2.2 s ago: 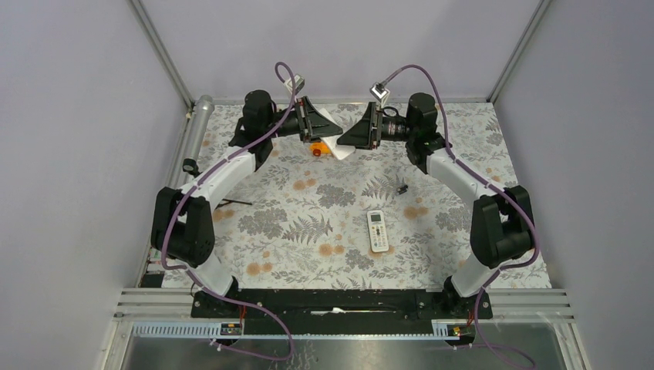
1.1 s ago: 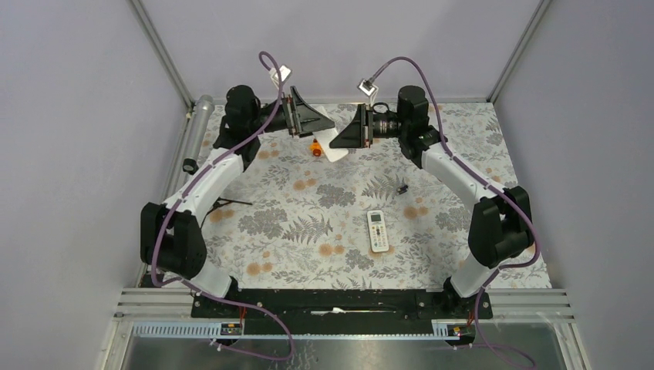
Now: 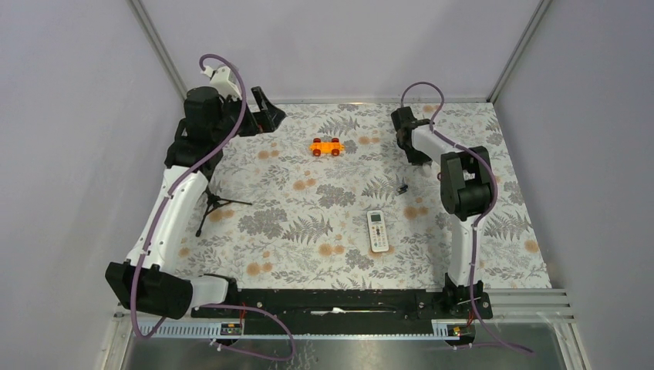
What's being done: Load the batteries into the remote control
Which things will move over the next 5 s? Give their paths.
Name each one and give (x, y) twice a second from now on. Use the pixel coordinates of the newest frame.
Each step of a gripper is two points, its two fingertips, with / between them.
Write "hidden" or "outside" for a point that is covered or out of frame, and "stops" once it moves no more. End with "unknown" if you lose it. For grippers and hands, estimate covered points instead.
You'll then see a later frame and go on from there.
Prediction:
white remote with beige back: (378, 231) (378, 231) (378, 231) (377, 230) (372, 222) (352, 187) (328, 152) (328, 146) (326, 149) (321, 151) (311, 148)
robot's left gripper: (257, 116)/(284, 112) (233, 112)/(261, 104) (228, 109)/(252, 99) (283, 127)/(307, 128) (283, 132)/(309, 133) (290, 138)/(313, 135) (309, 130)/(320, 121) (322, 138)/(331, 127) (328, 134)/(333, 127) (318, 137)/(326, 129) (308, 144)/(318, 135)
robot's right gripper: (426, 164)/(430, 163) (409, 169)/(426, 166) (368, 201)/(394, 198) (365, 240)/(390, 237) (368, 233)/(381, 231) (343, 184)/(353, 185) (327, 153)/(325, 157) (327, 150)/(323, 155) (324, 151)/(322, 155) (321, 145)/(329, 148) (310, 165)/(326, 159)

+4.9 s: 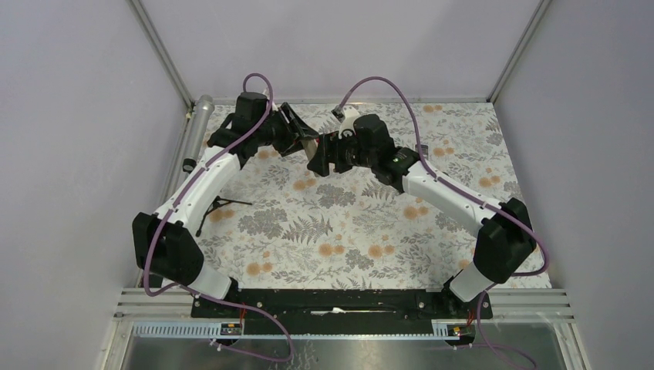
white remote with beige back: (311, 149) (313, 140) (314, 131) (316, 139) (317, 141) (318, 147) (328, 165) (336, 180) stops
beige battery cover: hidden hidden (323, 140) (324, 151) (325, 152) (326, 156) (337, 173) (344, 188) stops
robot's left gripper: (308, 144)/(318, 135) (305, 143)/(318, 130) (298, 124)/(310, 118) (307, 134)/(308, 132) (308, 132)/(308, 131) (304, 139)/(306, 137) (323, 159)/(327, 157) (333, 177)/(337, 175) stops
robot's right gripper: (309, 165)/(327, 159) (312, 160)/(317, 159) (319, 136)/(320, 135) (322, 153)/(322, 153) (323, 155)/(323, 154) (338, 150)/(350, 152) (345, 155)/(351, 161) (357, 176)/(362, 183) (353, 182)/(356, 187) stops

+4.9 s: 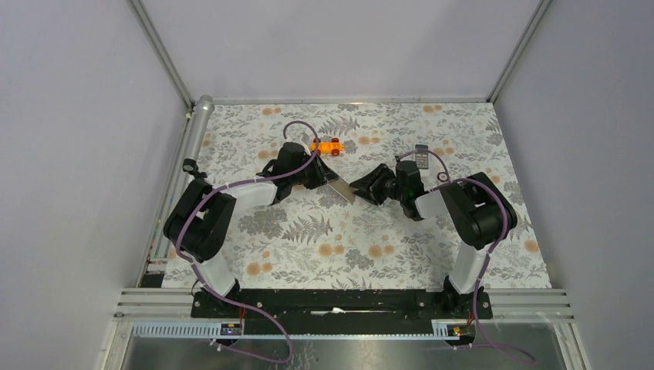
white remote with beige back: (336, 183) (335, 179) (334, 173) (333, 173) (331, 173) (331, 176) (321, 185) (331, 168) (330, 164) (330, 154) (329, 150)
beige battery cover: (345, 191) (343, 187) (342, 182) (345, 183) (357, 190) (366, 199) (370, 202) stops
robot's left gripper: (334, 179)/(338, 177) (331, 176)/(335, 174) (332, 170)/(336, 168) (331, 170)/(335, 168) (327, 169)/(332, 167) (327, 171)/(332, 170) (321, 179)/(325, 180) (332, 157)/(335, 160) (331, 152)/(332, 154) (331, 135)/(330, 139) (333, 135)/(335, 136)
robot's right gripper: (350, 184)/(355, 191) (347, 177)/(350, 187) (347, 172)/(348, 181) (346, 173)/(348, 181) (351, 167)/(352, 175) (363, 170)/(369, 178) (377, 162)/(398, 170) (337, 177)/(348, 169) (331, 177)/(331, 176) (328, 166)/(328, 164) (327, 165)/(327, 164)

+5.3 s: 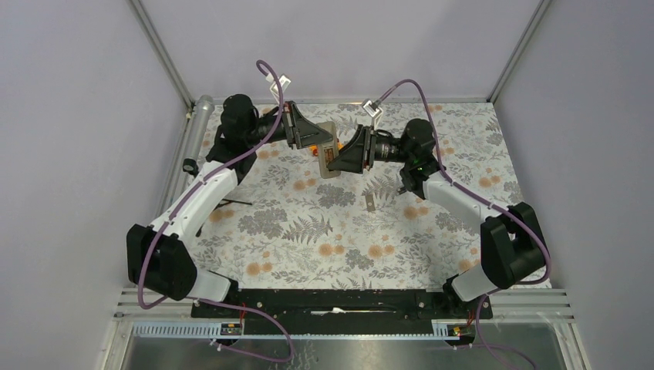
white remote with beige back: (328, 149) (320, 148) (315, 143) stops
small black battery: (404, 190) (404, 190) (404, 190) (404, 190) (404, 190) (408, 200) (414, 213) (416, 215) (417, 216) hidden hidden
robot's left gripper: (331, 134)/(332, 135) (323, 131)/(324, 133) (318, 128)/(319, 130) stops
robot's right gripper: (328, 164)/(328, 159) (350, 145)/(358, 143) (383, 162)/(398, 167) (399, 190)/(410, 194) (399, 182)/(412, 185) (405, 189)/(421, 191) (404, 199)/(422, 199) (409, 203)/(425, 203) (417, 219)/(432, 210) (410, 229)/(421, 217) (411, 221)/(418, 211)

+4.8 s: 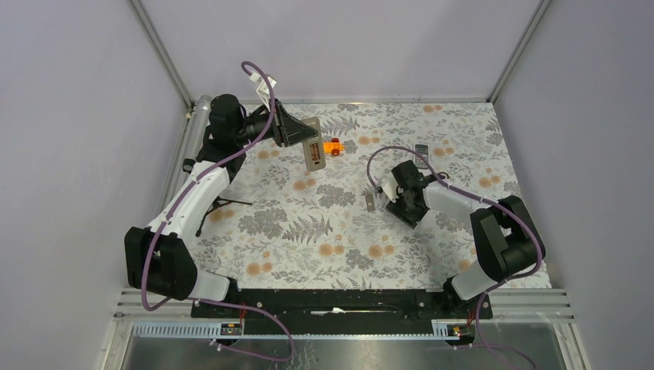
white remote with beige back: (313, 144) (311, 142) (309, 140) (309, 140) (309, 139) (309, 139) (309, 139) (309, 139) (309, 139) (320, 141) (345, 145)
robot's left gripper: (315, 129)/(317, 131) (311, 126)/(314, 127) (310, 125)/(312, 127) (310, 125)/(312, 126) (309, 124)/(312, 126) (310, 124)/(312, 126) (310, 123)/(311, 125) (309, 123)/(311, 125) (309, 123)/(311, 125) (315, 126)/(317, 127) (359, 132)/(360, 131)
robot's right gripper: (411, 224)/(419, 214) (407, 213)/(414, 204) (398, 197)/(411, 191) (409, 189)/(423, 191) (407, 197)/(416, 200) (405, 194)/(419, 198) (401, 190)/(418, 191) (402, 190)/(410, 189) (405, 193)/(406, 193) (403, 186)/(404, 186) (396, 149)/(397, 149)

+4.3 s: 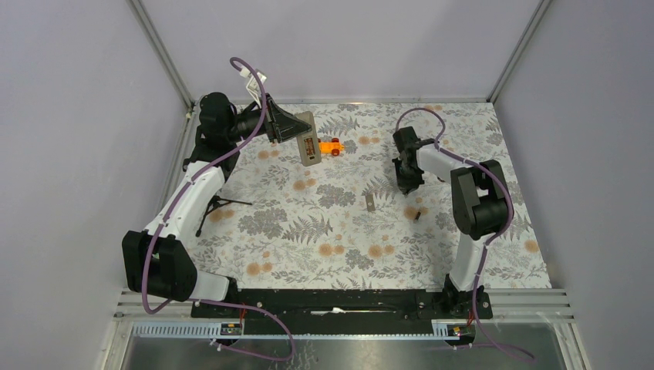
white remote with beige back: (309, 139) (333, 143) (358, 148) (378, 151) (379, 150) (380, 148) (381, 148) (382, 146) (378, 138) (376, 124) (372, 114)
small black battery: (407, 191) hidden hidden hidden hidden hidden hidden (384, 153) (380, 144) (378, 127) (374, 117)
robot's left gripper: (309, 124)/(311, 125) (341, 137)/(343, 137) (370, 131)/(371, 129) (379, 139)/(380, 136) (381, 138)/(382, 135) (381, 137)/(382, 134) (382, 137)/(382, 133) (382, 133)/(382, 130) (379, 126)/(378, 122) (375, 113)/(374, 109) (371, 103)/(368, 99)
robot's right gripper: (405, 192)/(406, 192) (401, 161)/(402, 161) (393, 145)/(394, 145) (387, 152)/(388, 152) (381, 159)/(382, 159) (379, 159)/(382, 160) (378, 156)/(383, 157) (371, 148)/(384, 151) (381, 130)/(401, 136) (373, 129)/(390, 140) (376, 114)/(384, 122)

